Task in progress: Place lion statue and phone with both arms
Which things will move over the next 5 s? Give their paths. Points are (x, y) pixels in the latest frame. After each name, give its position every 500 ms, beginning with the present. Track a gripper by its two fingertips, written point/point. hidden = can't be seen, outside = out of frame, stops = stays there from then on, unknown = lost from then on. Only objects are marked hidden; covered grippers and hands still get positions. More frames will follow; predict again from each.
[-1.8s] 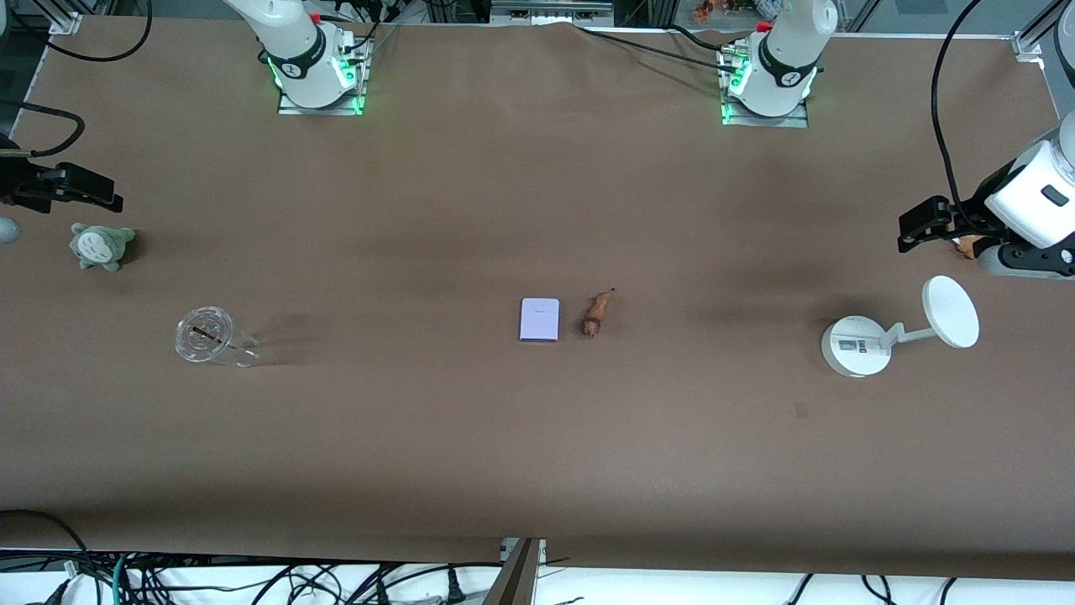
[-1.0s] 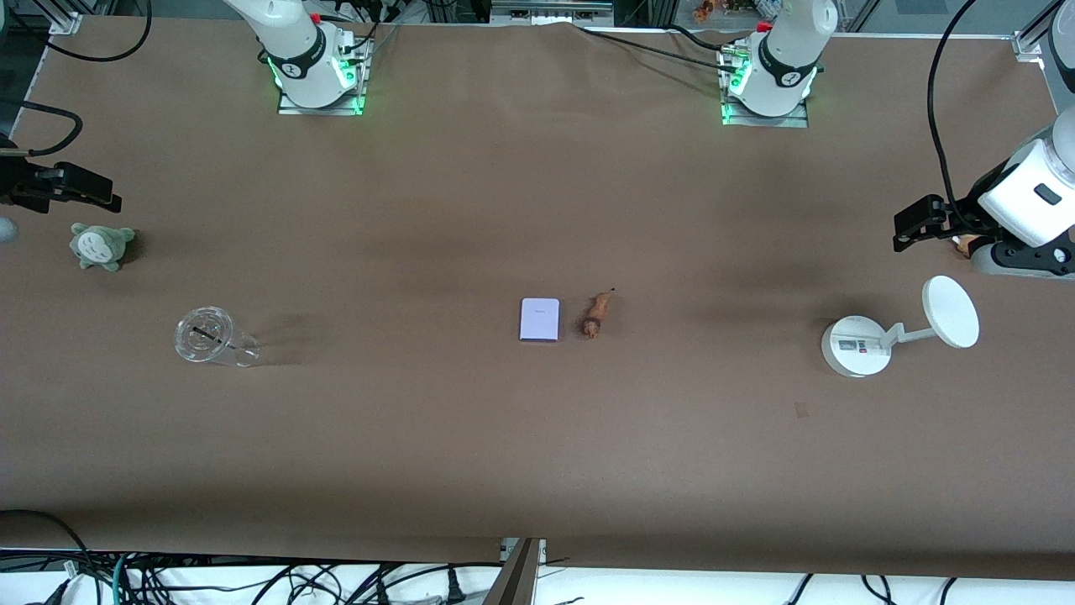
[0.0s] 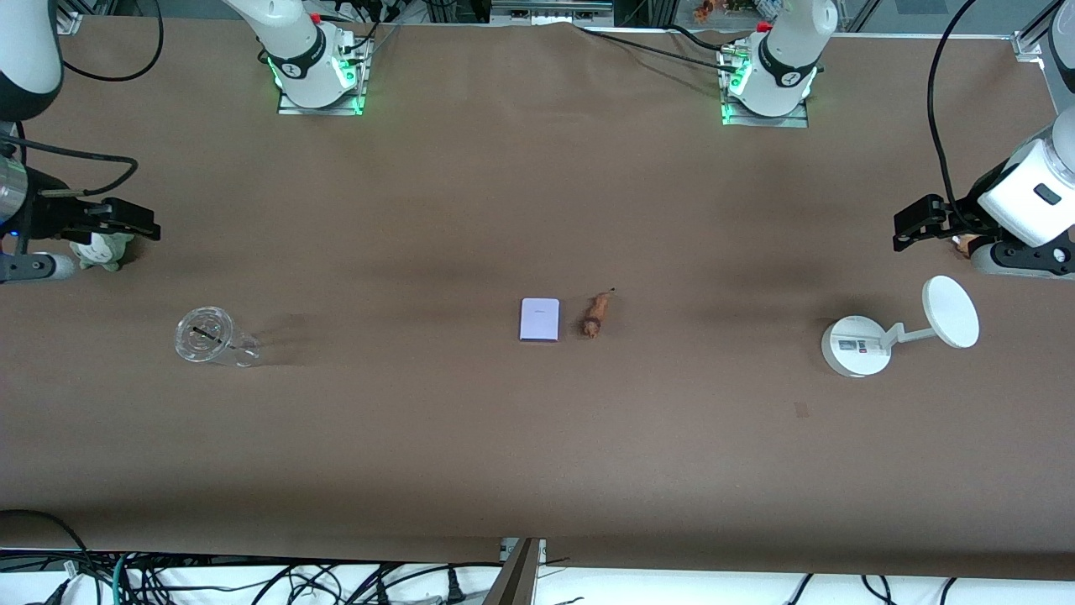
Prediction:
robot's left gripper: (898, 244)/(967, 249) (898, 244)/(966, 249) (898, 244)/(967, 249) (897, 244)/(967, 249) (892, 243)/(961, 249) (877, 255)/(941, 260) (817, 269)/(873, 278) (680, 296)/(730, 314) (584, 302)/(630, 313) (575, 307)/(618, 318) (593, 317)/(609, 321)
robot's right gripper: (94, 238)/(157, 235) (110, 246)/(172, 242) (119, 248)/(180, 242) (133, 254)/(194, 247) (165, 264)/(225, 259) (239, 291)/(297, 288) (284, 307)/(340, 308) (293, 309)/(348, 310) (317, 321)/(370, 324) (349, 330)/(399, 335) (383, 324)/(432, 329)

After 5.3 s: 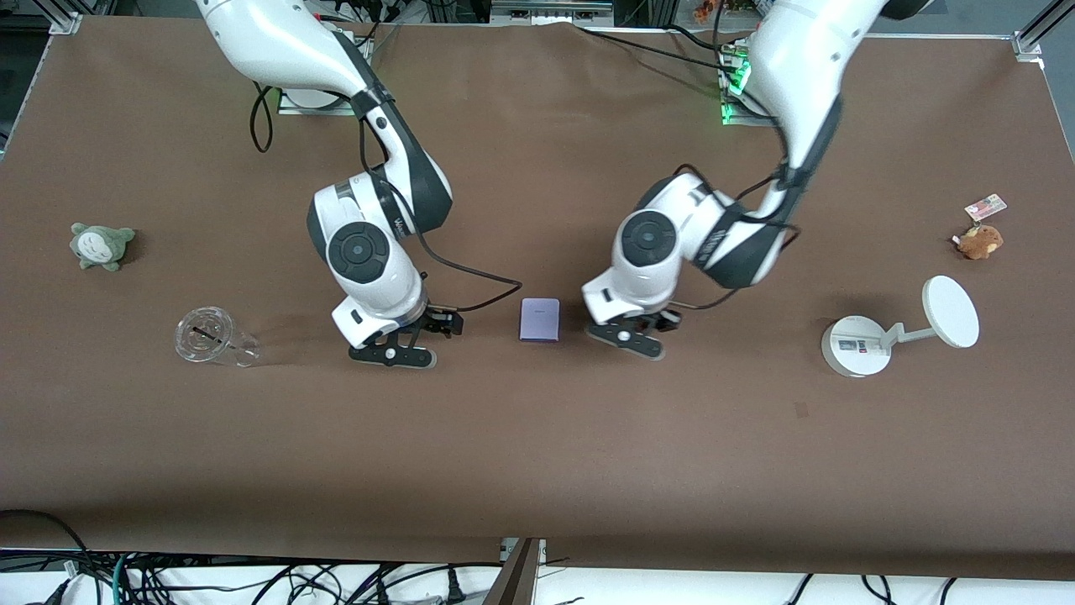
lavender folded phone: (539, 319) (539, 319) (539, 319) (539, 319) (539, 319) (539, 319) (534, 321) (472, 344) (411, 366) (350, 386) (310, 369)
robot's left gripper: (628, 320)/(645, 326) (748, 290)/(767, 299) (790, 300)/(809, 307) (798, 331)/(816, 334) (801, 335)/(819, 337) (795, 338)/(812, 340) (788, 339)/(831, 343) (821, 327)/(877, 332) (877, 298)/(944, 299) (888, 263)/(958, 263) (889, 241)/(962, 241)
robot's right gripper: (398, 328)/(446, 333) (444, 321)/(490, 326) (499, 306)/(543, 308) (522, 304)/(565, 307) (519, 309)/(561, 312) (519, 310)/(562, 313) (521, 314)/(559, 316) (507, 333)/(545, 333) (413, 368)/(454, 370) (330, 371)/(370, 376) (286, 356)/(327, 359)

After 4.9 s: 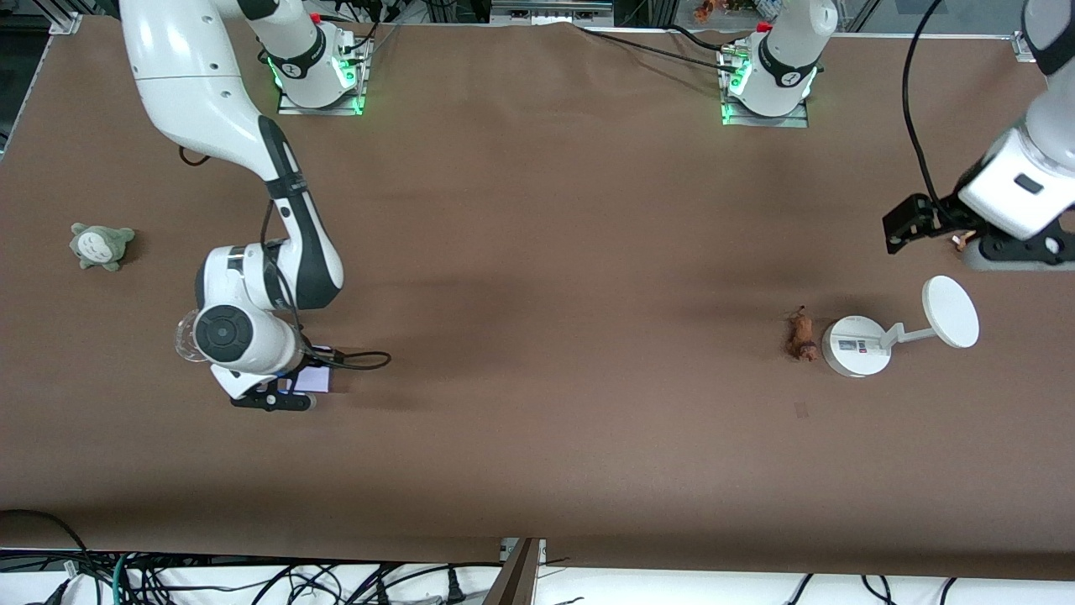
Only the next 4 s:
lavender folded phone: (311, 371) (308, 356) stops
robot's left gripper: (892, 248)/(965, 248) (898, 225)/(967, 225) (883, 224)/(952, 226) stops
robot's right gripper: (290, 359)/(331, 362) (285, 345)/(325, 345) (285, 342)/(324, 340) (283, 344)/(328, 341) (263, 357)/(314, 352) (169, 335)/(229, 330) (104, 268)/(168, 263) (54, 204)/(118, 203) (70, 209)/(135, 206)

